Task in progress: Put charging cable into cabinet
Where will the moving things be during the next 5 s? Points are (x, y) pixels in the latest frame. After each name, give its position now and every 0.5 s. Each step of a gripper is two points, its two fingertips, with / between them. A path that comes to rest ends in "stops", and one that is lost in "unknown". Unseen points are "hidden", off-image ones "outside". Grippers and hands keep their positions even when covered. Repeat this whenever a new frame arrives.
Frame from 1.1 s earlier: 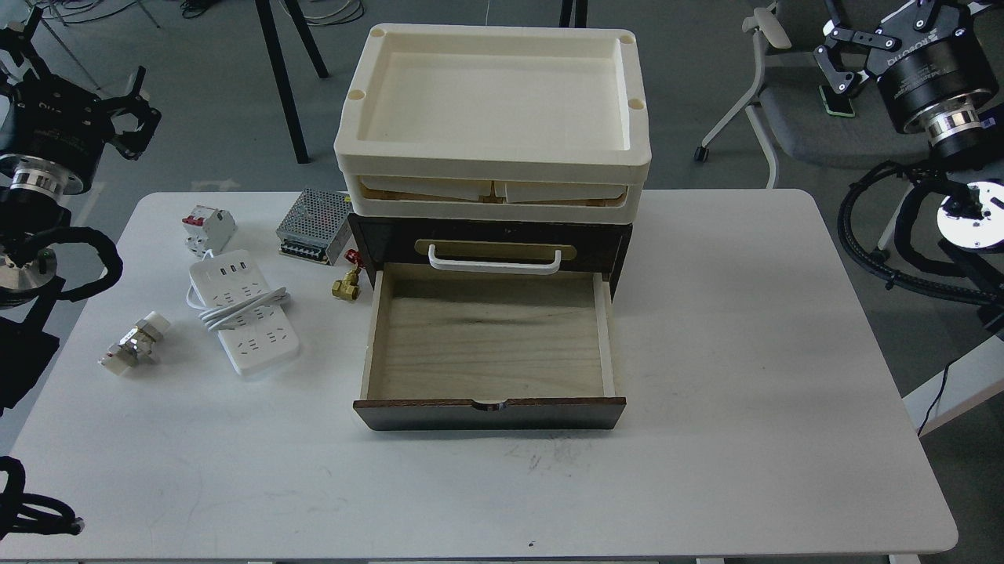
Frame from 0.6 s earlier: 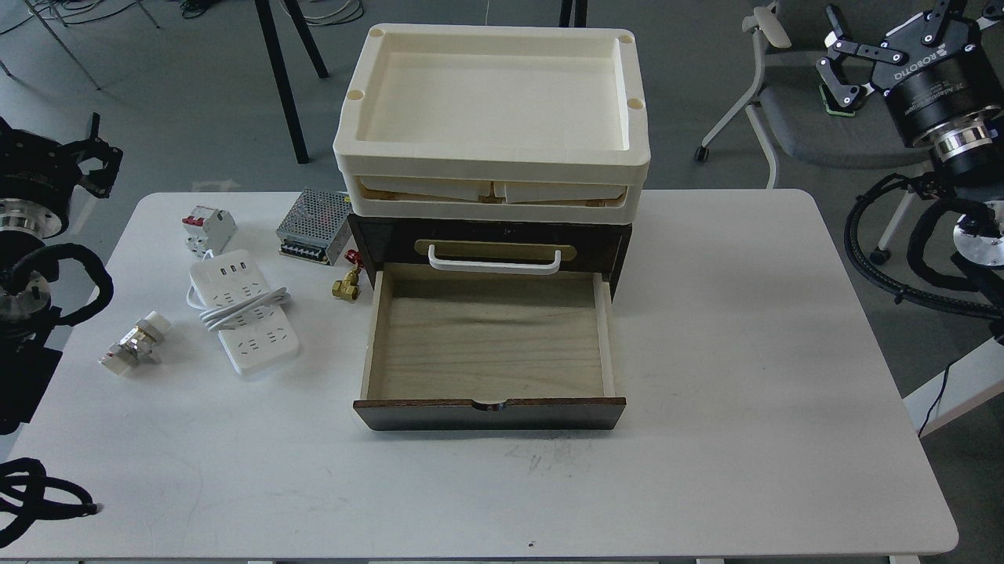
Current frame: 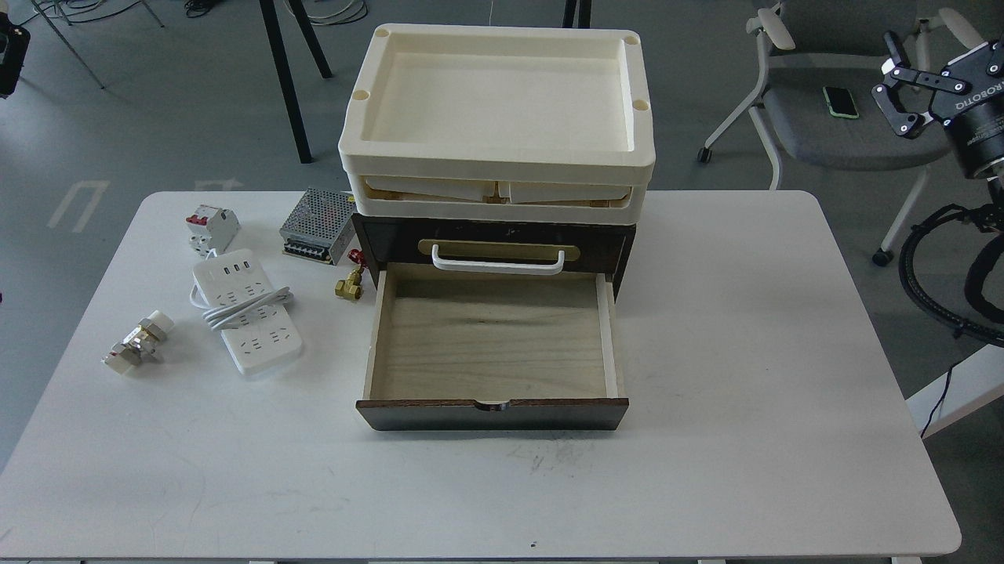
white power strip with coiled cable: (245, 312) (245, 312) (245, 312) (245, 312) (242, 310) (224, 295) (205, 302) (371, 320) (454, 317) (448, 302) (446, 310)
robot's left gripper: outside (251, 167)/(215, 164) (288, 284)/(240, 260) (275, 303)/(232, 278) (253, 301)/(238, 293) (250, 270)/(250, 270) (172, 272)/(172, 272) (365, 281)/(365, 281) (441, 285)/(441, 285) (425, 290)/(425, 290) (439, 284)/(438, 285)
robot's right gripper: outside/(901, 31) outside/(911, 75) outside/(910, 89) outside/(908, 99) outside/(909, 103) outside/(908, 112) outside/(917, 110) outside/(923, 111) outside/(926, 113) outside/(924, 120) outside/(923, 124)

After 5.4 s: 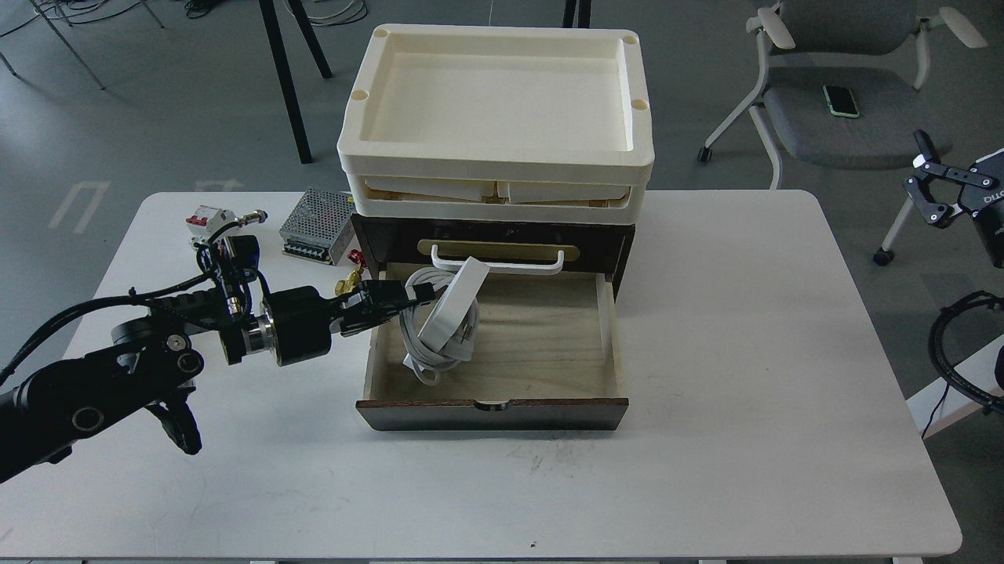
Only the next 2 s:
white power strip with coiled cable: (444, 316) (452, 321) (447, 318) (454, 331) (464, 354)
robot's left gripper: (427, 293)/(427, 293) (433, 299)/(433, 299) (430, 296)/(429, 296) (446, 305)/(439, 307) (456, 302)/(447, 306)
robot's right gripper: outside/(926, 130) outside/(925, 136) outside/(923, 146) stops

